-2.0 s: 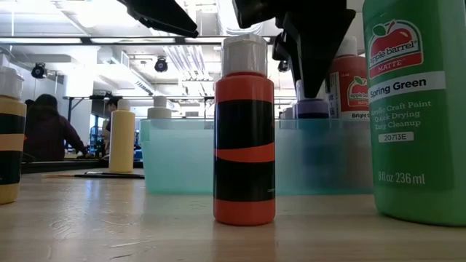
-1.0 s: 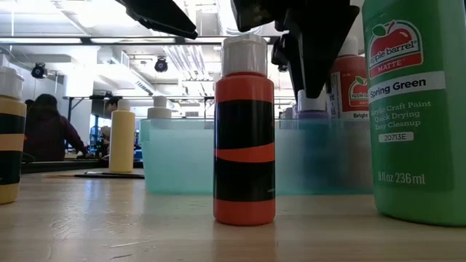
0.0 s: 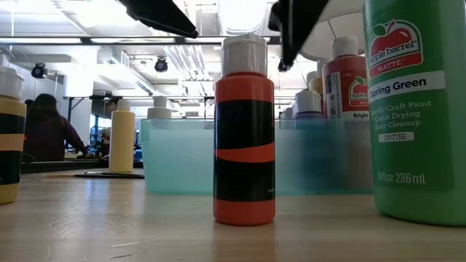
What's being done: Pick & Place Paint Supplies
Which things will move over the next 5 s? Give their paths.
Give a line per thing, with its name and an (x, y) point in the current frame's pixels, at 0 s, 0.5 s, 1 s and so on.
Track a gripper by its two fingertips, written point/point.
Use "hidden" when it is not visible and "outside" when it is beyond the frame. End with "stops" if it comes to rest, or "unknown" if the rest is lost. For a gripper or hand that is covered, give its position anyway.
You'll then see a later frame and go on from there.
robot's left gripper: (195, 35)/(193, 29) (177, 3)/outside outside outside stops
robot's right gripper: (286, 58)/(280, 73) (222, 39)/(229, 51) (216, 0)/(216, 9) outside outside outside outside outside outside outside/(377, 28) outside/(366, 36)

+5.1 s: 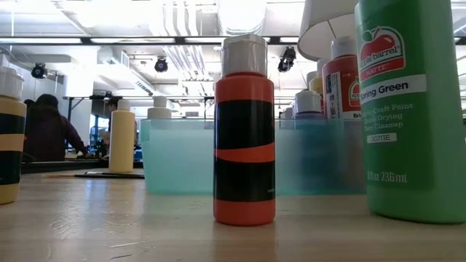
large green paint bottle: (408, 93) (408, 93) (405, 94) (402, 89) (372, 66) (341, 44) (307, 30) (269, 45) (253, 78) (252, 109) (257, 123)
robot's right gripper: outside/(364, 33) outside/(369, 27) outside/(370, 22) outside/(370, 21) outside/(363, 6) outside outside outside/(266, 8) (250, 34)/(250, 41) (251, 62)/(250, 68) (257, 87)/(256, 91)

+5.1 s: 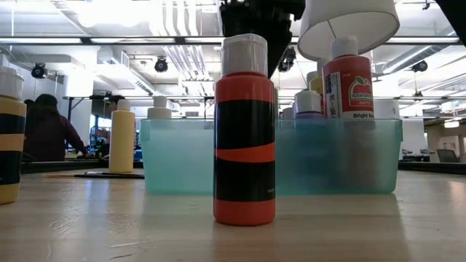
robot's left gripper: outside outside outside outside outside (168, 5)/outside (158, 30)/(164, 32) (160, 59)/(166, 59) (150, 76)/(155, 76) (156, 90)/(156, 89) (158, 92)/(158, 90)
robot's right gripper: (258, 92)/(257, 96) (256, 93)/(255, 99) (259, 90)/(258, 99) (257, 50)/(257, 64) (270, 11)/(271, 19) (276, 6)/(276, 12) stops

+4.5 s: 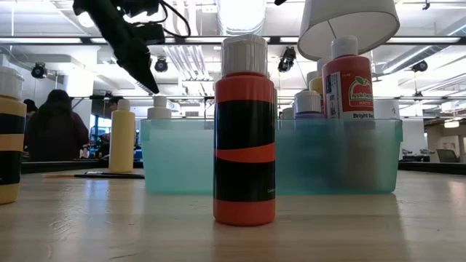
white paint bottle: (159, 137) (161, 137) (162, 137) (161, 137) (160, 136) (163, 113) (168, 74) (191, 72) (211, 80) (227, 101) hidden
robot's left gripper: (156, 90)/(156, 89) (158, 92)/(158, 90) (165, 109)/(164, 107) (161, 106)/(160, 104) (162, 104)/(161, 102) (163, 89)/(162, 86) (172, 43)/(168, 35) (187, 15)/(181, 4) (212, 43)/(207, 33) (228, 54)/(224, 45) (239, 65)/(237, 58)
robot's right gripper: (274, 6)/(274, 14) (274, 7)/(275, 14) (275, 8)/(275, 14) (275, 11)/(275, 15) (276, 18)/(276, 21) (277, 19)/(276, 22) (276, 26)/(276, 28) (276, 32)/(276, 33) (275, 35)/(276, 37) stops

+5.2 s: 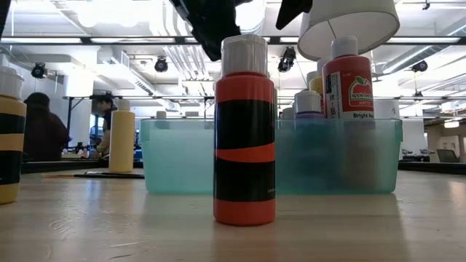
robot's left gripper: (249, 67)/(248, 60) (259, 76)/(259, 70) (261, 73)/(260, 66) (251, 45)/(248, 38) (206, 30)/(206, 25) (162, 51)/(164, 47) (145, 63)/(150, 61) (150, 88)/(158, 88) (157, 103)/(168, 104) (154, 110)/(165, 111) (157, 117)/(168, 117)
robot's right gripper: (275, 37)/(276, 38) (276, 39)/(277, 41) (279, 47)/(279, 49) (278, 46)/(279, 49) (275, 46)/(276, 47) stops

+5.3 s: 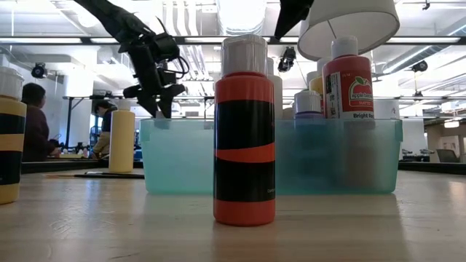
dark gray paint bottle: (162, 141) (160, 140) (160, 133) (164, 105) (171, 73) (177, 54) (186, 53) (197, 64) (216, 77) (239, 89) (262, 101)
robot's left gripper: (158, 117)/(168, 118) (159, 117)/(165, 117) (157, 113)/(162, 113) (161, 90)/(165, 88) (169, 48)/(170, 42) (179, 23)/(177, 13) (182, 19)/(177, 7) (195, 20)/(189, 8) (218, 35)/(214, 23) (248, 47)/(246, 36) (261, 50)/(260, 40)

